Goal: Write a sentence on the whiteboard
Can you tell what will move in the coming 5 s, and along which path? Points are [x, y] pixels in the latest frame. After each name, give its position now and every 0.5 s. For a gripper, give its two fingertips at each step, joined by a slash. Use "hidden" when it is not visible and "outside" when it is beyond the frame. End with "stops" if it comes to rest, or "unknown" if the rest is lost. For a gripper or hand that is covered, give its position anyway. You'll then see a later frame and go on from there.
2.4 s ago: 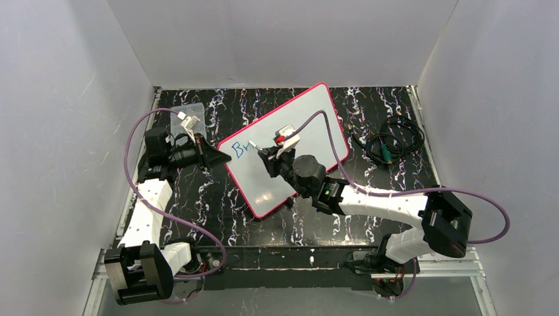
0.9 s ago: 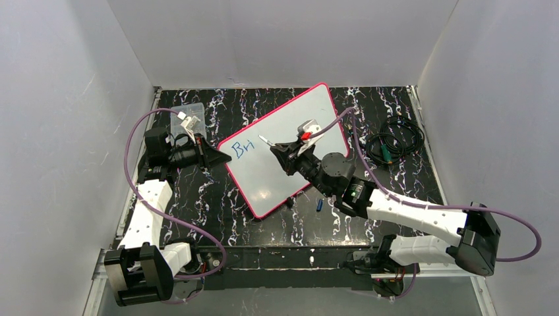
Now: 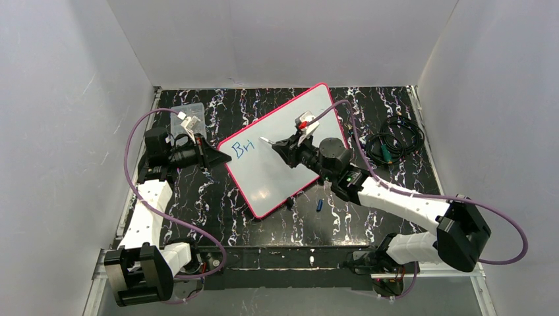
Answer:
white marker pen: [270, 143] [268, 146] [266, 148] [268, 149] [268, 149] [269, 155] [269, 153] [269, 140] [268, 137] [271, 143] [273, 145]
robot's right gripper: [274, 144]/[275, 143] [271, 146]/[272, 145] [269, 148]/[270, 147] [271, 149]/[273, 148] [271, 148]/[273, 147] [274, 156]/[276, 154] [269, 163]/[270, 161] [271, 141]/[273, 140] [272, 138]/[273, 137] [275, 147]/[277, 146] [275, 147]/[277, 146]

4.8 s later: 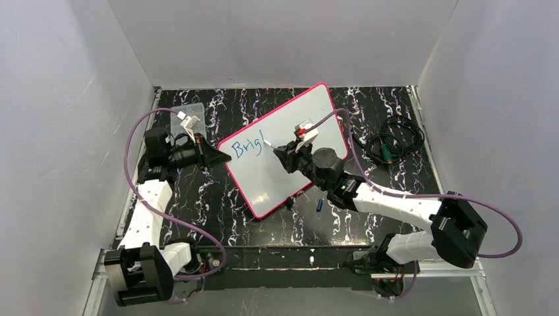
white marker pen: [273, 147] [273, 142] [275, 144] [277, 145] [279, 140] [280, 138] [280, 135] [279, 134] [277, 133] [279, 138] [281, 141]
robot's right gripper: [276, 148]/[277, 147] [276, 144]/[277, 143] [277, 142]/[279, 141] [279, 146]/[281, 146] [282, 142]/[284, 141] [279, 142]/[281, 141] [283, 137]/[285, 136] [282, 135]/[284, 134] [279, 134]/[281, 133] [282, 141]/[284, 140] [284, 143]/[286, 142]

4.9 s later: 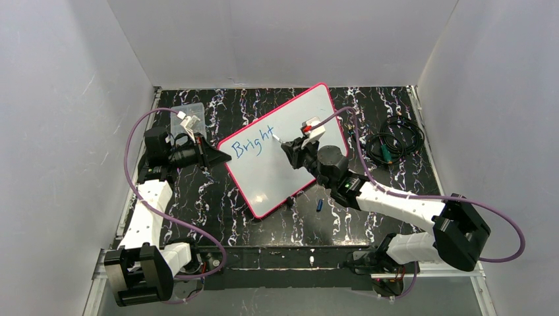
white marker pen: [280, 141] [284, 139] [289, 134] [298, 132] stops
robot's right gripper: [284, 143]/[285, 142] [287, 142]/[289, 141] [291, 136]/[293, 135] [300, 134]/[302, 132] stops

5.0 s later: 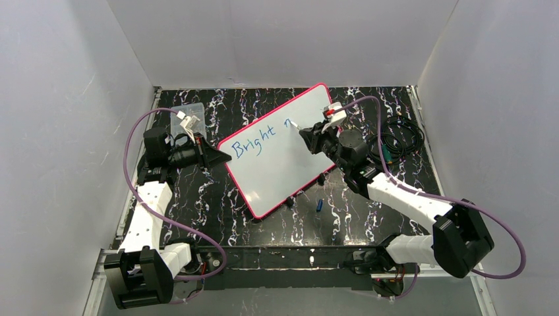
white marker pen: [298, 128] [299, 125] [302, 128] [303, 124] [303, 121] stops

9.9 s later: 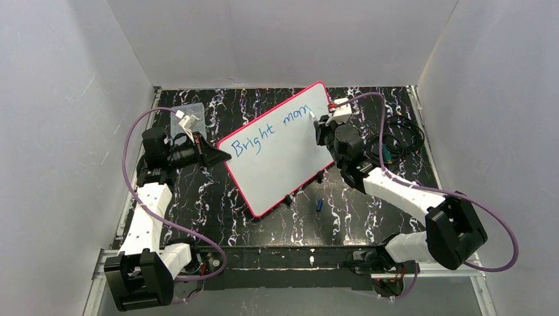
robot's right gripper: [316, 121]/[318, 121] [317, 119]/[319, 119] [318, 117]/[321, 116] [318, 114]/[320, 113] [318, 120]/[321, 119] [320, 117]/[322, 117] stops

